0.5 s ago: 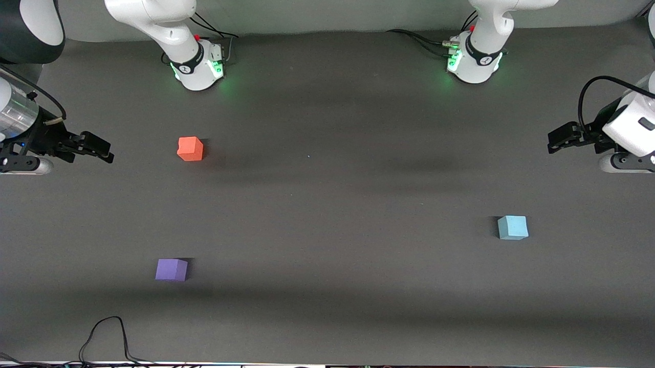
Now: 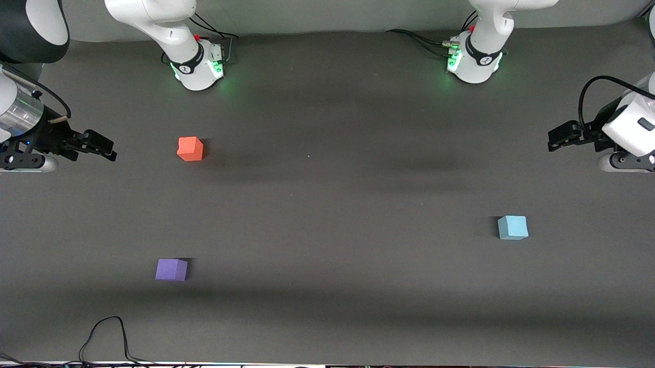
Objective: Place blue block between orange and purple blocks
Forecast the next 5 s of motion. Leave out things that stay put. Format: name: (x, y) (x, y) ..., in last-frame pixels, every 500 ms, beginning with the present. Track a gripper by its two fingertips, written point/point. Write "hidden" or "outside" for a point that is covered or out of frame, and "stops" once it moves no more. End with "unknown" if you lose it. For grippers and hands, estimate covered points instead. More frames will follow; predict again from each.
light blue block: (513, 227) (513, 227) (513, 227) (513, 227) (513, 227) (518, 224) (539, 215) (555, 209) hidden hidden hidden
robot's left gripper: (552, 148)/(595, 148) (574, 147)/(617, 148) (554, 181)/(594, 182) (524, 220)/(557, 222) (504, 226)/(533, 227) (501, 228)/(522, 229) (515, 229)/(532, 229) (546, 198)/(567, 198) (413, 177)/(433, 174) (312, 161)/(330, 159) (299, 181)/(315, 180)

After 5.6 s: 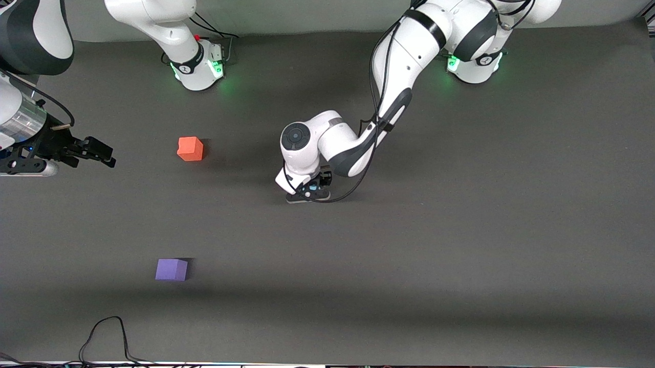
light blue block: (315, 188) (315, 188) (315, 188) (315, 188) (315, 188) (313, 192) (271, 200) (210, 206) (178, 206) stops
robot's left gripper: (303, 189)/(319, 187) (307, 194)/(334, 190) (354, 207)/(388, 200) (485, 205)/(521, 199) (565, 176)/(604, 174) (562, 166)/(604, 165) (546, 160)/(589, 160) (551, 154)/(595, 155) stops
robot's right gripper: (79, 164)/(113, 164) (80, 165)/(114, 165) (170, 166)/(205, 161) (272, 183)/(302, 175) (301, 191)/(328, 184) (305, 194)/(322, 190) (289, 197)/(306, 195) (189, 208)/(206, 207) (180, 206)/(195, 204) (180, 207)/(194, 206) (166, 210)/(190, 209)

